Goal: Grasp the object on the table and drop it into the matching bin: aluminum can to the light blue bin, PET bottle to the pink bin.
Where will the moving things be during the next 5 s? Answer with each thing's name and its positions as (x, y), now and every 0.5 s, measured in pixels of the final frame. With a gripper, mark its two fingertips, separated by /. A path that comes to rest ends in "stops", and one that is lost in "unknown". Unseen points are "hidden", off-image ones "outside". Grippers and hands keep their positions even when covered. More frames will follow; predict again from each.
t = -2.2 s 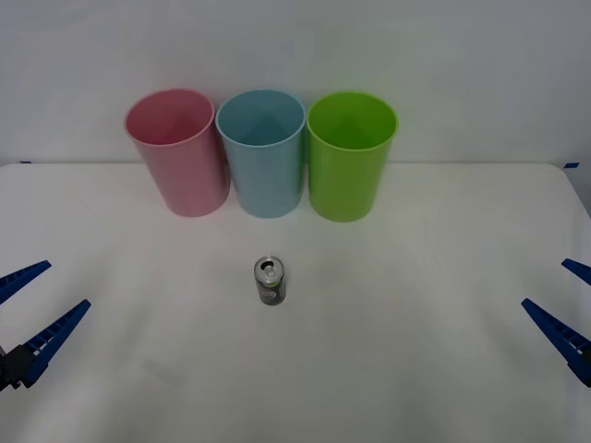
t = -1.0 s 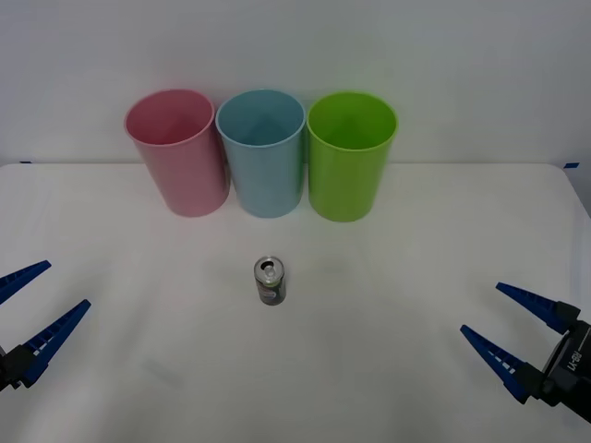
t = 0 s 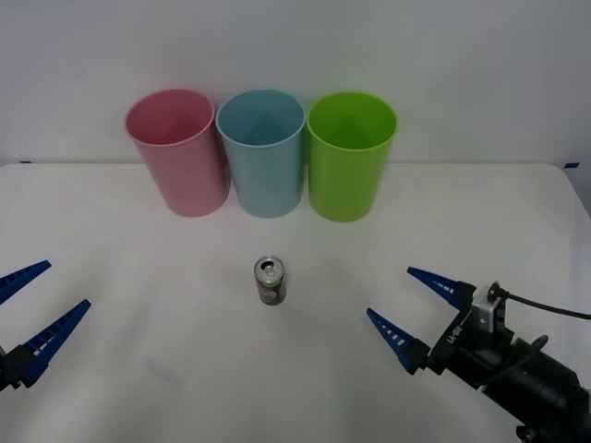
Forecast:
black aluminum soda can: (270, 281) (270, 281) (270, 281) (270, 281) (270, 281) (270, 281) (270, 281) (272, 275) (297, 262) (323, 249) (331, 210)
robot's right gripper: (373, 308)/(410, 271) (338, 311)/(374, 272) (306, 304)/(341, 267) (279, 299)/(313, 262) (253, 293)/(288, 257) (244, 292)/(278, 255) (249, 285)/(273, 260) (261, 270)/(263, 267) (280, 259)/(283, 257) (308, 242)/(311, 239) (312, 200)/(315, 198)

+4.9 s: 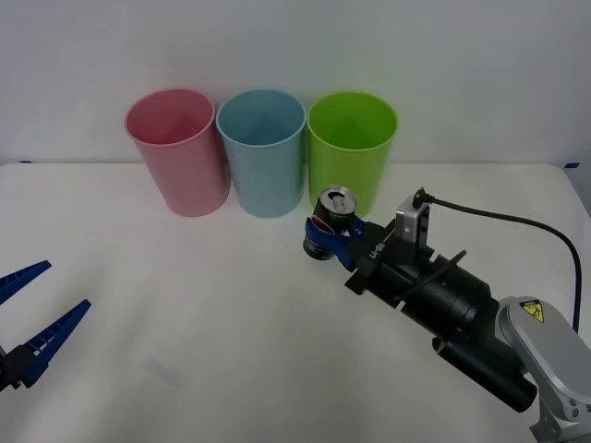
black aluminum soda can: (330, 222) (330, 174) (315, 115) (286, 69) (278, 57) (280, 59) (272, 66) (269, 71) hidden hidden hidden
robot's right gripper: (311, 212)/(314, 209) (311, 159)/(314, 157) (294, 101)/(298, 99) (268, 54)/(272, 53) (267, 46)/(271, 46) (269, 48)/(273, 48) (259, 55)/(265, 54) (236, 58)/(285, 51) (229, 58)/(285, 49) (251, 85)/(306, 69) (295, 151)/(344, 124)

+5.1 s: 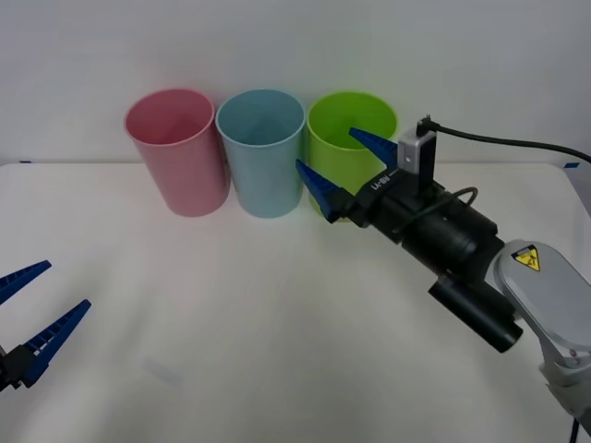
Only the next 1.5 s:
robot's right gripper: (302, 162)/(351, 134) (359, 230)/(401, 190) (405, 286)/(443, 239) (444, 328)/(480, 277)

